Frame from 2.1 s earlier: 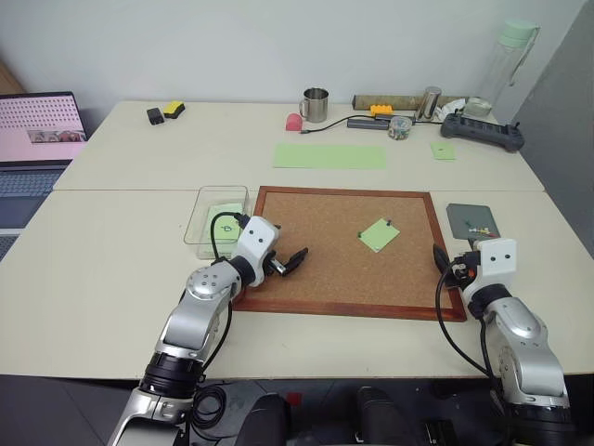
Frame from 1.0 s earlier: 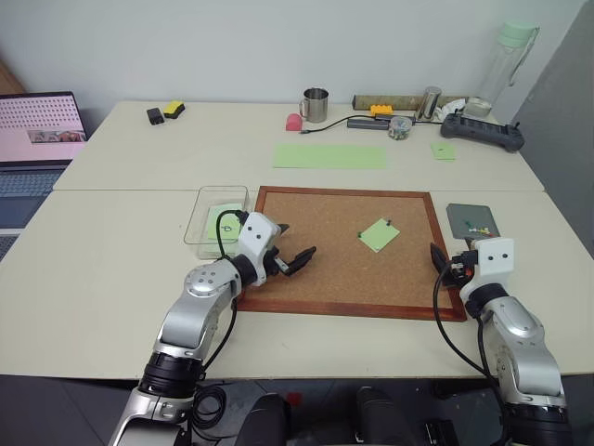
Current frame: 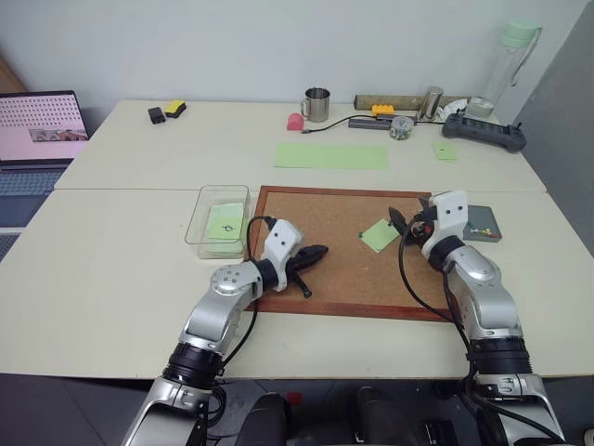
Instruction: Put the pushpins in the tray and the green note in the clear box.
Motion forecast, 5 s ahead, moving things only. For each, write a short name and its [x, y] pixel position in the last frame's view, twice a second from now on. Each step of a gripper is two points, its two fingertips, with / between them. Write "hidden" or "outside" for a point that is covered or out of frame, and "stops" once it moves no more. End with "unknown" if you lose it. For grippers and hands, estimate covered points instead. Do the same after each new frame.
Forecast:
blue pushpin: [389, 222] [389, 222] hidden hidden hidden hidden hidden hidden hidden [466, 224] [466, 224]
left gripper: [327, 247]/[329, 249] [326, 258]/[328, 260] stops
right gripper: [389, 207]/[419, 198] [374, 218]/[398, 208] [374, 220]/[386, 215] [382, 217]/[384, 215] [388, 206]/[390, 204] [409, 193]/[411, 191] [471, 199]/[473, 197] [453, 207]/[468, 201] [412, 216]/[442, 202] [352, 256]/[373, 238] [360, 246]/[370, 239]

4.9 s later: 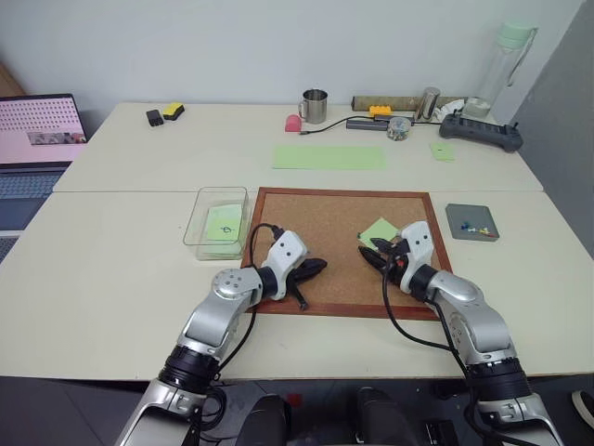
green note: [379, 235] [379, 235] [377, 234] [377, 234] [377, 234] [377, 234] [377, 234] [378, 231] [381, 222] [385, 213] [389, 211]
white pushpin: [377, 249] hidden hidden hidden hidden hidden [470, 226] stops
left gripper: [326, 262]/[328, 264] [325, 262]/[327, 264] [325, 262]/[327, 264] [325, 262]/[327, 264] [325, 262]/[327, 264] [324, 263]/[326, 265] [324, 263]/[326, 265] [325, 263]/[326, 265] [324, 263]/[326, 265] [323, 263]/[325, 265] [330, 243]/[345, 253]
right gripper: [358, 247]/[370, 239] [365, 243]/[369, 240] [363, 229]/[365, 227] [399, 218]/[402, 215] [460, 204]/[463, 203] [421, 212]/[449, 206] [350, 237]/[373, 221] [337, 233]/[354, 220] [344, 219]/[354, 211] [350, 206]/[354, 202] [355, 208]/[357, 205]

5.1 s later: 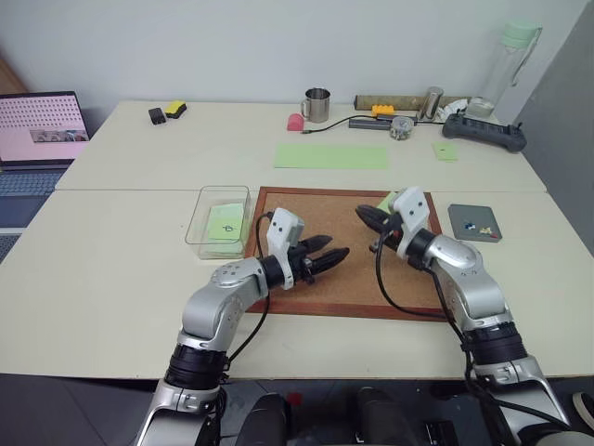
green note: [390, 211] [394, 212] [379, 224] [355, 243] [349, 244] [350, 244] [319, 215] [297, 177] [272, 191] [336, 220] [355, 235]
left gripper: [332, 238]/[350, 250] [328, 236]/[355, 254] [332, 231]/[361, 247] [339, 226]/[369, 240] [344, 226]/[362, 233] [353, 226]/[356, 228] [321, 194]/[324, 196] [297, 155]/[300, 157] [276, 172]/[278, 174] [348, 203]/[351, 204] [369, 219]/[372, 222]
right gripper: [355, 209]/[357, 206] [358, 218]/[360, 215] [344, 239]/[345, 236] [323, 269]/[324, 265] [314, 272]/[315, 268] [314, 270]/[315, 267] [328, 245]/[329, 241] [360, 203]/[362, 200] [396, 202]/[398, 199] [468, 183]/[471, 180] [468, 201]/[471, 199]

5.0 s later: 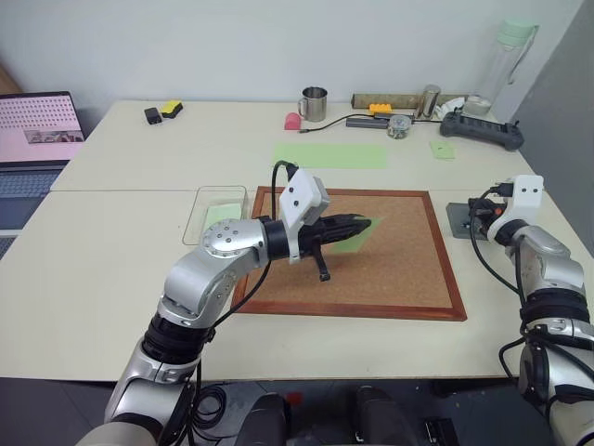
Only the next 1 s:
green note: [355, 235] [353, 239] [252, 211]
left gripper: [369, 219]/[372, 222] [366, 223]/[368, 226] [257, 192]/[260, 193]
right gripper: [468, 201]/[471, 199] [465, 194]/[499, 191] [388, 211]/[411, 190]

